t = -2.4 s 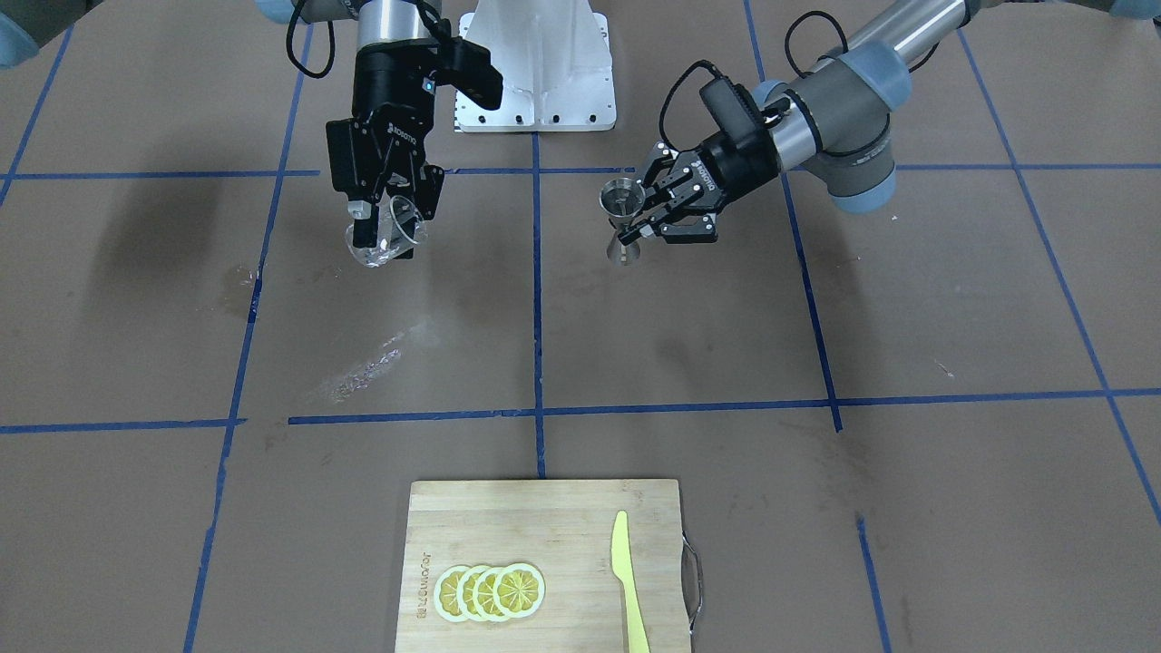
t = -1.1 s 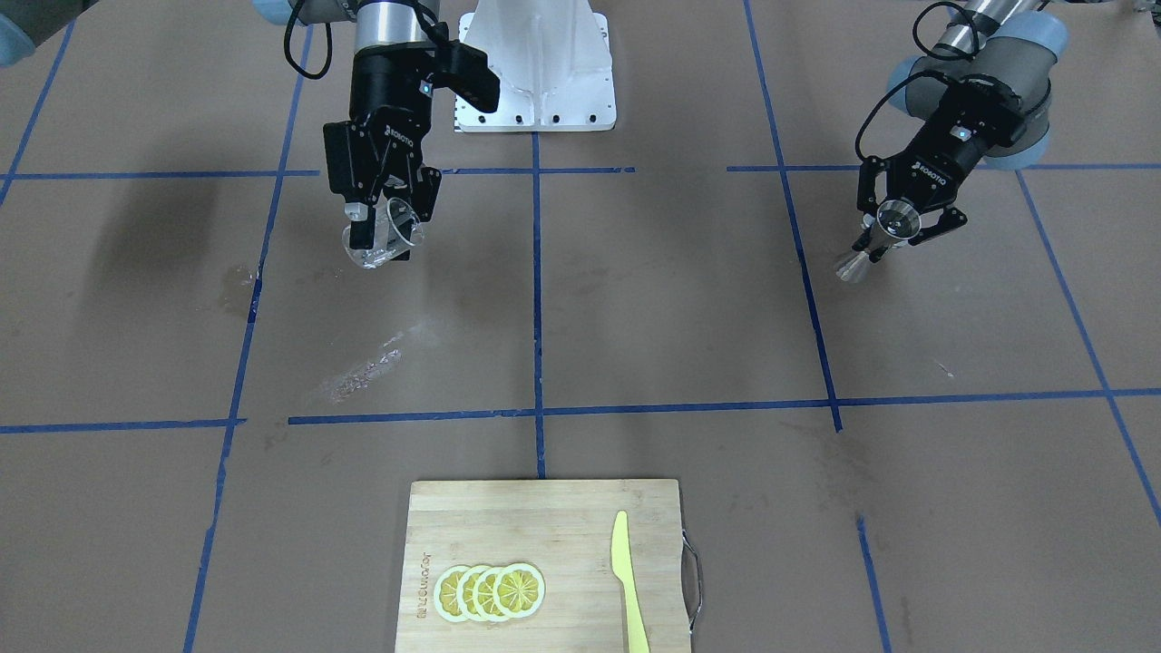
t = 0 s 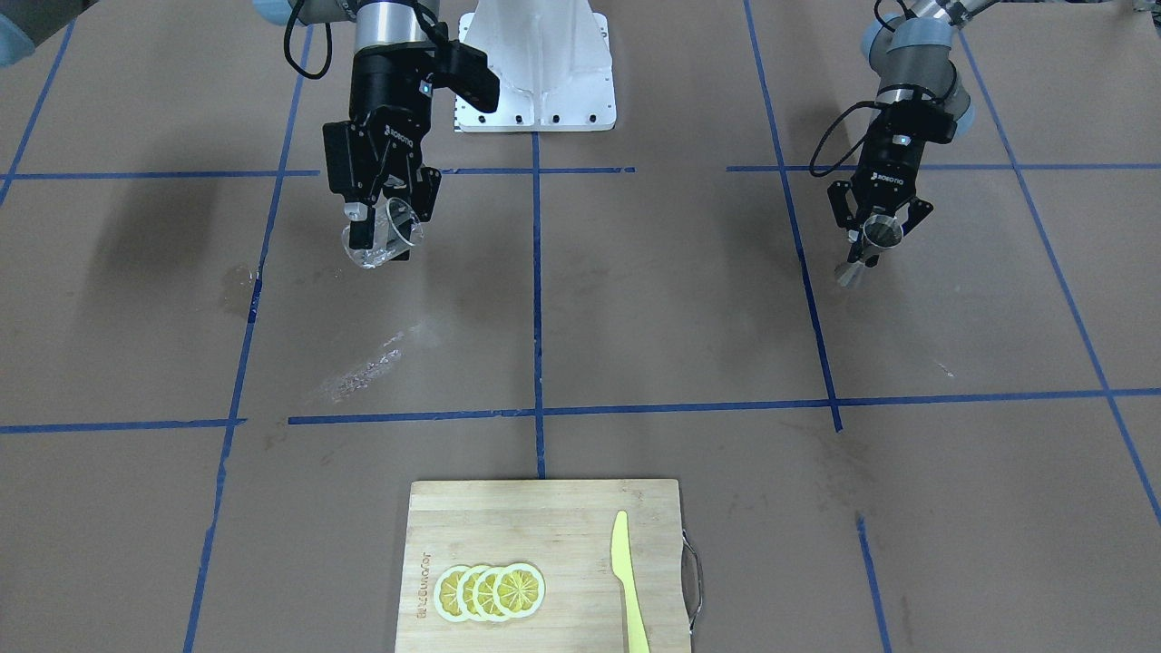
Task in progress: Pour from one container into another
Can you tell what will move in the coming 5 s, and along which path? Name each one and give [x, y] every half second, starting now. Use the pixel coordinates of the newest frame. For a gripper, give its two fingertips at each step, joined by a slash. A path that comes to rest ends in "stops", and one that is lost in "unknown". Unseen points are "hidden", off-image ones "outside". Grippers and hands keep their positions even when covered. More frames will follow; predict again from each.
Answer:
steel jigger: [871, 249] [867, 252] [863, 256] [862, 254] [856, 252] [850, 251] stops
robot's left gripper: [868, 267]/[854, 264] [861, 273]/[848, 269] [859, 270]/[846, 267] [859, 267]/[846, 264] [848, 268]/[835, 265] [844, 267]/[831, 264] [844, 267]/[830, 263] [853, 267]/[823, 259] [878, 253]/[821, 237] [886, 239]/[827, 221] [885, 225]/[822, 199]

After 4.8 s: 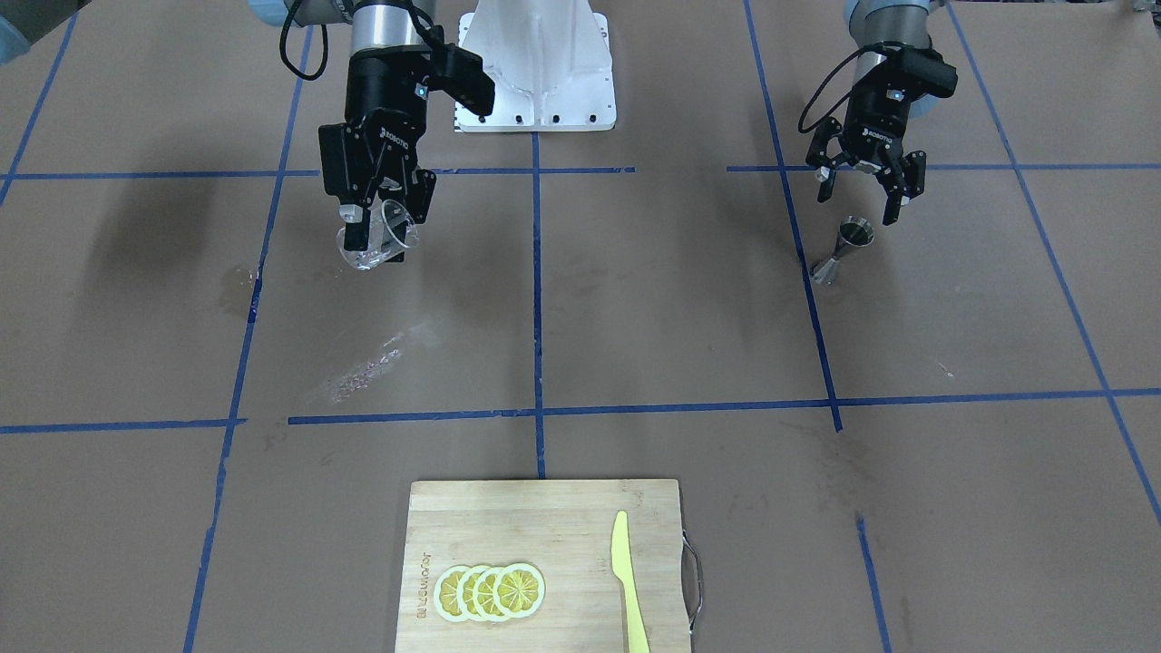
clear glass cup: [375, 236] [375, 236] [376, 235] [377, 234] [375, 234] [375, 234] [378, 231] [381, 227] [366, 226] [327, 228] [288, 230]
robot's left gripper: [887, 225]/[826, 204] [902, 241]/[835, 213] [981, 290]/[906, 257] [1083, 324]/[996, 291] outside/[1121, 345] outside outside outside outside stops
robot's right gripper: [387, 276]/[353, 269] [386, 277]/[353, 269] [387, 276]/[354, 268] [387, 276]/[354, 268] [386, 276]/[353, 269] [385, 276]/[352, 269] [387, 274]/[354, 267] [393, 269]/[358, 262] [386, 272]/[345, 267] [355, 268]/[308, 268] [311, 264]/[262, 264]

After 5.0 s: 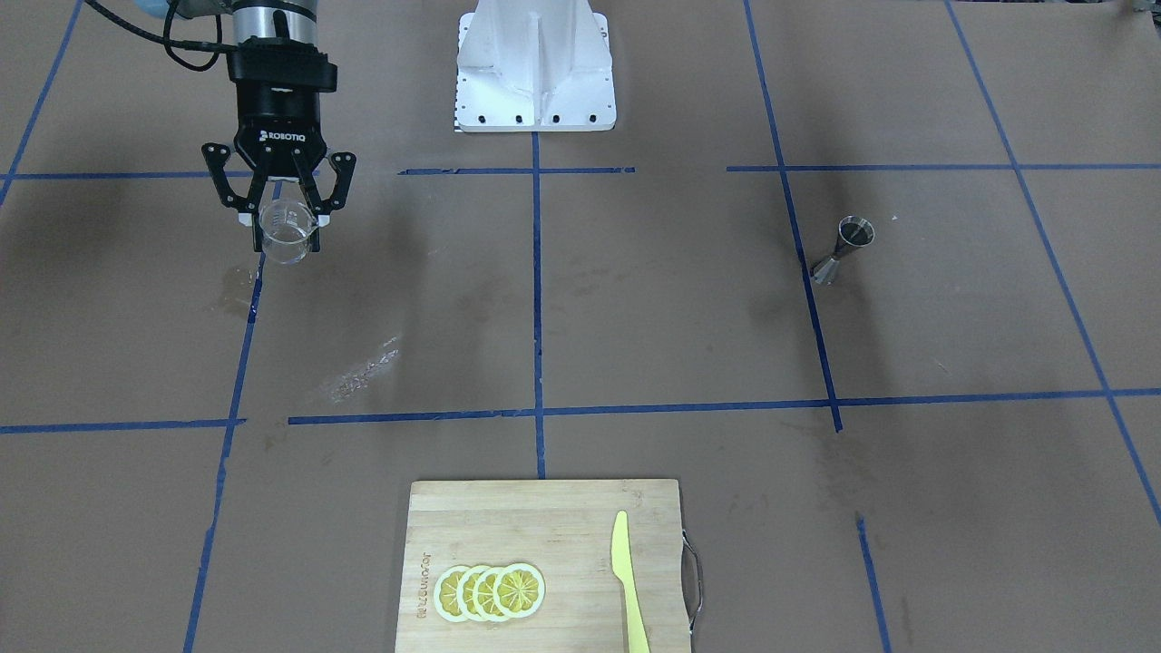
clear glass cup: [285, 230] [265, 249] [246, 268] [234, 276] stops
robot's right gripper: [308, 264]/[259, 265] [266, 286]/[221, 289] [253, 304]/[212, 305] [260, 304]/[222, 304] [261, 301]/[225, 301] [245, 294]/[208, 294] [246, 291]/[211, 292] [251, 289]/[216, 290] [264, 283]/[208, 285] stops

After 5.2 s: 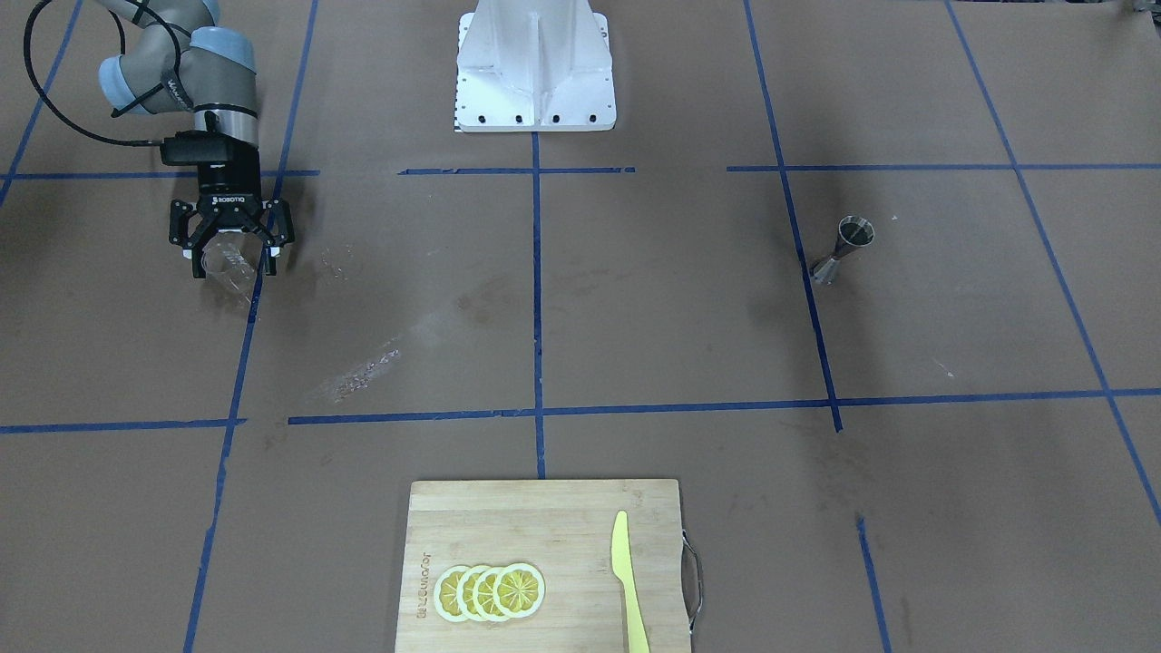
robot's right gripper: [269, 279]/[204, 281] [254, 267]/[185, 269] [221, 285]/[144, 288] [134, 315]/[52, 322] outside outside outside outside stops

